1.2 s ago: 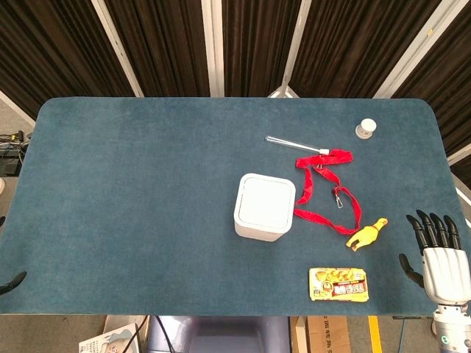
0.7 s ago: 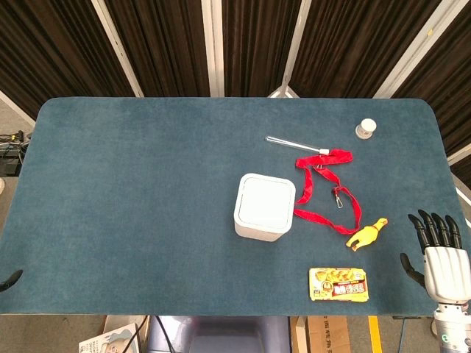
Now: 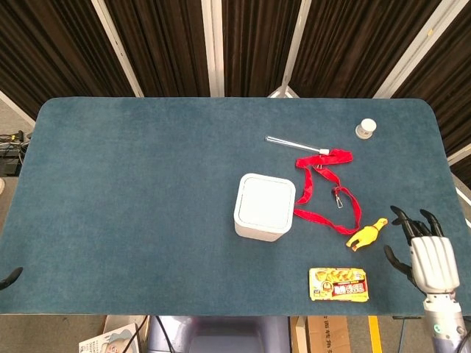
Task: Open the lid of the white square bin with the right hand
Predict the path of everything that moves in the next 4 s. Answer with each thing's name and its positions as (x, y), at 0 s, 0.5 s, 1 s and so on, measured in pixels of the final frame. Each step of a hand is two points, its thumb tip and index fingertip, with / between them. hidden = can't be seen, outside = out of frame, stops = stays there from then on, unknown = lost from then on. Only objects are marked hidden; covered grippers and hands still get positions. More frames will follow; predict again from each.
right robot hand: (386, 246)/(392, 207) (355, 217)/(344, 185) (326, 225)/(307, 197) (309, 233)/(288, 208) (298, 237)/(278, 214) (295, 238)/(277, 217) (298, 234)/(282, 214) (327, 227)/(318, 199) (363, 224)/(361, 187)

